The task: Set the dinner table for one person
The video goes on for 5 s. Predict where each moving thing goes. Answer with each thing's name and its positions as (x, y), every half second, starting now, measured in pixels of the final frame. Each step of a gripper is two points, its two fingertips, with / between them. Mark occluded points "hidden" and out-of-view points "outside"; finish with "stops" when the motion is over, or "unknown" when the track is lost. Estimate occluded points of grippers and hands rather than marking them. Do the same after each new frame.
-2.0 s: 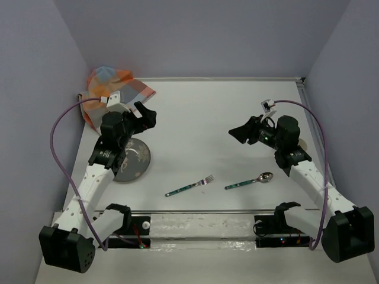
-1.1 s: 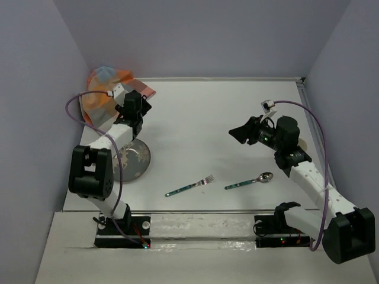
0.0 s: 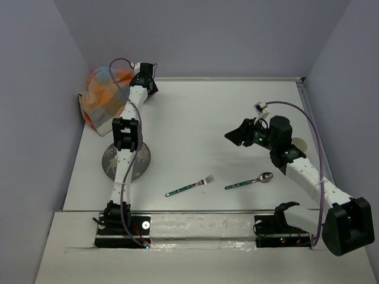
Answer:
orange and blue checked cloth placemat: (113, 98) (115, 99) (161, 110) (182, 120) (179, 128) (181, 134) (181, 135) (181, 135) (181, 135) (192, 121) (201, 110)
robot's left gripper: (146, 95)/(153, 91) (159, 96)/(159, 96) (215, 109)/(215, 109) (231, 115)/(231, 115) (207, 109)/(207, 109) (189, 141)/(189, 141) (187, 148)/(187, 148) (190, 152)/(190, 152) (190, 151)/(190, 151) (180, 134)/(180, 134) (172, 92)/(172, 92)
robot's right gripper: (224, 135)/(229, 134) (224, 135)/(229, 134) (235, 127)/(240, 126) (273, 118)/(277, 119) (257, 123)/(262, 124) (237, 127)/(247, 128) (220, 107)/(226, 108) (211, 100)/(218, 101) (210, 101)/(210, 101) (221, 77)/(221, 77) (243, 65)/(243, 65)

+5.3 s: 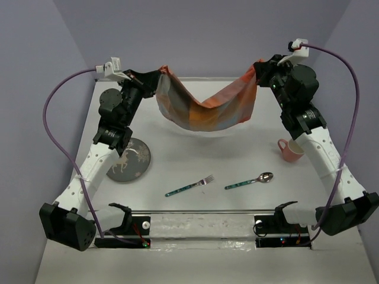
orange and blue checked cloth placemat: (206, 105) (204, 87) (205, 88) (204, 115) (205, 122) (205, 124) (205, 126) stops
robot's left gripper: (158, 70)/(158, 70) (151, 39)/(151, 39) (160, 100)/(160, 100) (162, 130)/(162, 130) (158, 137)/(160, 135) (147, 130)/(157, 125) (142, 113)/(156, 112) (135, 116)/(154, 116) stops
robot's right gripper: (257, 62)/(257, 62) (252, 41)/(252, 41) (245, 91)/(245, 91) (243, 129)/(243, 129) (246, 142)/(246, 142) (245, 136)/(260, 142) (222, 137)/(232, 137) (190, 146)/(190, 146) (184, 156)/(184, 156) (165, 152)/(176, 149) (149, 166)/(155, 167)

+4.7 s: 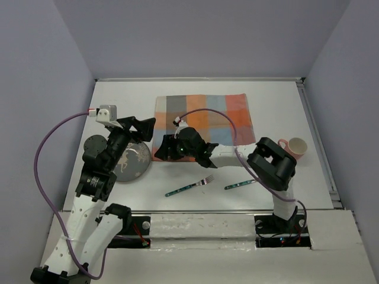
grey plate with deer pattern: (126, 160) (126, 160) (125, 159) (124, 162) (174, 111) (195, 118) (197, 123) (199, 126) stops
robot's left gripper: (135, 117)/(154, 118) (135, 117)/(154, 119) (135, 117)/(154, 119) (123, 115)/(144, 114) (110, 117)/(132, 113) (116, 117)/(138, 114) (117, 116)/(138, 114) (117, 116)/(138, 114) (118, 116)/(139, 114) (132, 117)/(152, 120) (143, 121)/(162, 127)
robot's right gripper: (155, 155)/(164, 154) (145, 166)/(150, 167) (141, 165)/(143, 166) (142, 165)/(142, 165) (189, 123)/(189, 123) (209, 127)/(209, 127) (211, 132)/(211, 132) (210, 132)/(212, 134) (215, 128)/(225, 134) (266, 114)/(279, 120) (293, 126)/(304, 133)

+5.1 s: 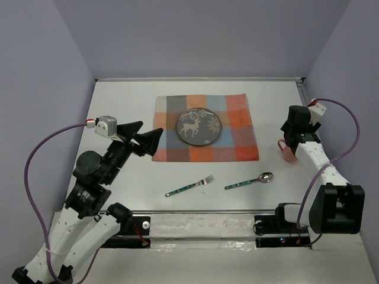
pink mug: (293, 150) (293, 150) (293, 149) (285, 136) (250, 97) (240, 96) stops
robot's right gripper: (293, 127)/(304, 134) (289, 134)/(298, 140) (294, 139)/(295, 140) (284, 124)/(284, 124) (245, 85)/(245, 85) (232, 90)/(232, 90) (229, 92)/(238, 89) (223, 104)/(239, 103) (228, 160)/(243, 162) (237, 175)/(250, 181) (243, 180)/(255, 185)

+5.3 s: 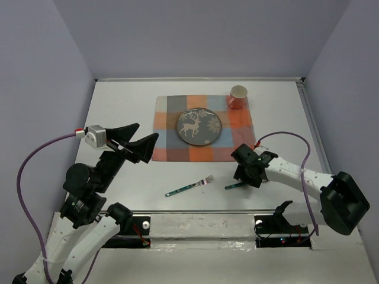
spoon with teal handle: (250, 181) (249, 181) (251, 175) (253, 168) (243, 152) (230, 135) (227, 127) stops
robot's left gripper: (139, 123)/(158, 132) (139, 123)/(158, 132) (139, 123)/(158, 132) (140, 123)/(158, 131) (140, 122)/(158, 130) (140, 122)/(159, 129) (141, 121)/(160, 128) (143, 120)/(162, 127) (154, 123)/(171, 128) (170, 158)/(186, 159) (174, 183)/(192, 190)
robot's right gripper: (239, 179)/(250, 183) (240, 181)/(248, 184) (243, 182)/(247, 184) (250, 181)/(251, 182) (245, 150)/(246, 150) (227, 130)/(228, 130) (227, 130)/(228, 130) (229, 130)/(230, 130) (225, 129)/(232, 129) (226, 130)/(233, 130) (230, 124)/(237, 124)

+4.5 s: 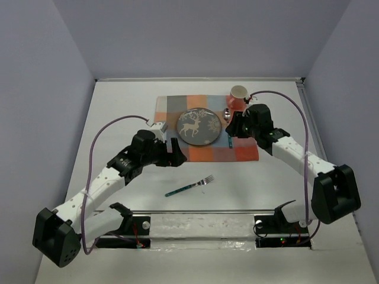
fork with teal handle: (189, 186) (190, 186) (192, 187) (194, 188) (191, 170) (177, 135) (170, 126) stops
robot's left gripper: (170, 158)/(186, 159) (174, 183)/(192, 190) (178, 185)/(192, 192) (194, 191)/(194, 191) (193, 182)/(193, 182) (174, 131)/(174, 131) (169, 127)/(169, 127) (169, 128)/(169, 128) (162, 128)/(175, 127) (156, 100)/(176, 97) (122, 98)/(145, 99)
robot's right gripper: (226, 130)/(233, 130) (230, 124)/(237, 124) (231, 129)/(237, 128) (231, 129)/(238, 128) (237, 124)/(244, 123) (234, 128)/(241, 127) (233, 131)/(239, 130) (231, 131)/(238, 130) (231, 131)/(238, 130) (239, 129)/(246, 129) (260, 120)/(277, 118)

